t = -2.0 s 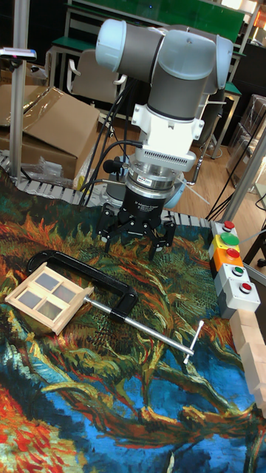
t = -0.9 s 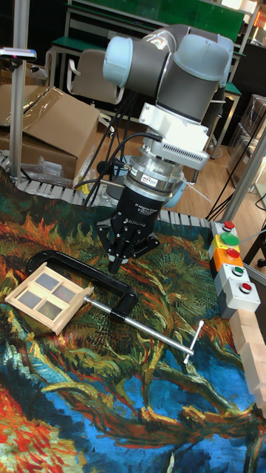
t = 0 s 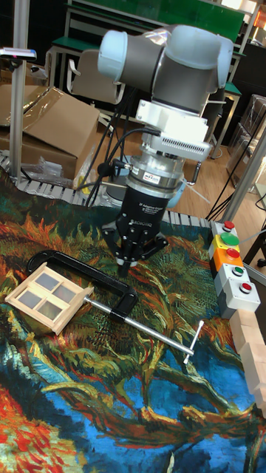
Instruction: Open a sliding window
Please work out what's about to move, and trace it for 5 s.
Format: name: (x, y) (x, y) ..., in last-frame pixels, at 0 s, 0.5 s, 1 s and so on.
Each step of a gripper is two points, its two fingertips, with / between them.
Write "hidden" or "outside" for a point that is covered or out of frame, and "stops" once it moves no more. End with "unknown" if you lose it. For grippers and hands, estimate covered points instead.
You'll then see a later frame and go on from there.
black two-finger gripper: (121, 276)/(125, 277) (130, 277)/(133, 278) (132, 276)/(136, 277) (135, 277)/(138, 278) (124, 272)/(128, 273) (103, 269)/(106, 270) (89, 270)/(92, 271) (76, 275)/(79, 276) (70, 278)/(73, 279) (58, 275)/(61, 276) (52, 273)/(55, 274)

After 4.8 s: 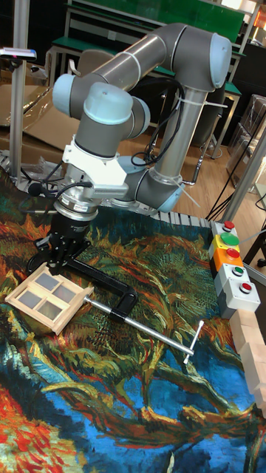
black two-finger gripper: (53, 274)/(56, 274) (50, 272)/(53, 273) (49, 274)/(52, 274) (49, 277)/(52, 277) (49, 280)/(52, 279) (49, 283)/(51, 281) (48, 284)/(51, 282) (48, 284)/(50, 282) (43, 280)/(46, 279) (42, 280)/(45, 278) (44, 282)/(47, 281)

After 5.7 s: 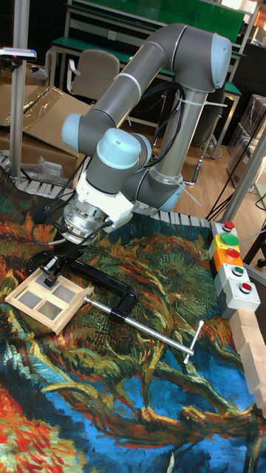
wood-framed sliding window pane: (47, 282) (47, 282) (47, 282) (47, 282) (48, 282) (48, 283) (49, 283) (50, 284) stops
black two-finger gripper: (48, 286)/(50, 284) (48, 287)/(50, 285) (48, 287)/(50, 285) (49, 288)/(51, 286) (50, 288)/(52, 286) (51, 288)/(53, 287) (53, 288)/(55, 287) (55, 288)/(57, 286) (54, 289)/(56, 287) (53, 289)/(56, 287) (56, 290)/(58, 288)

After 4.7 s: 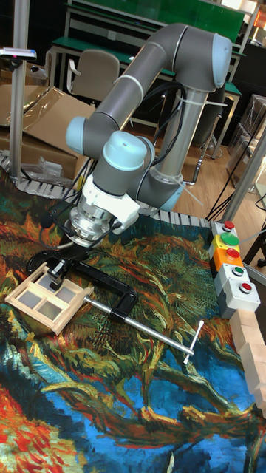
wood-framed sliding window pane: (50, 284) (52, 285) (52, 285) (54, 286) (56, 287) (58, 288) (58, 288) (59, 289) (60, 290) (62, 291) (62, 291)
black two-finger gripper: (53, 289)/(55, 288) (58, 291)/(60, 289) (56, 289)/(58, 287) (58, 290)/(60, 288) (60, 291)/(62, 290) (63, 292)/(65, 290) (62, 291)/(64, 289) (61, 290)/(63, 289) (65, 291)/(67, 289) (69, 292)/(71, 290) (65, 286)/(67, 284)

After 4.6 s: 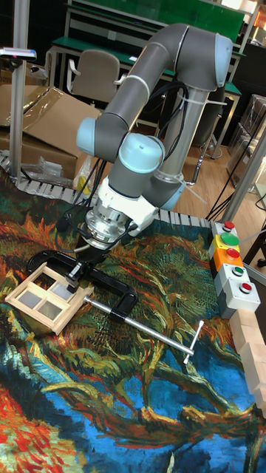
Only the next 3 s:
black two-finger gripper: (70, 292)/(72, 291) (64, 284)/(66, 283) (57, 276)/(59, 275) (59, 274)/(61, 273) (75, 277)/(78, 276) (92, 280)/(95, 280) (102, 282)/(105, 282)

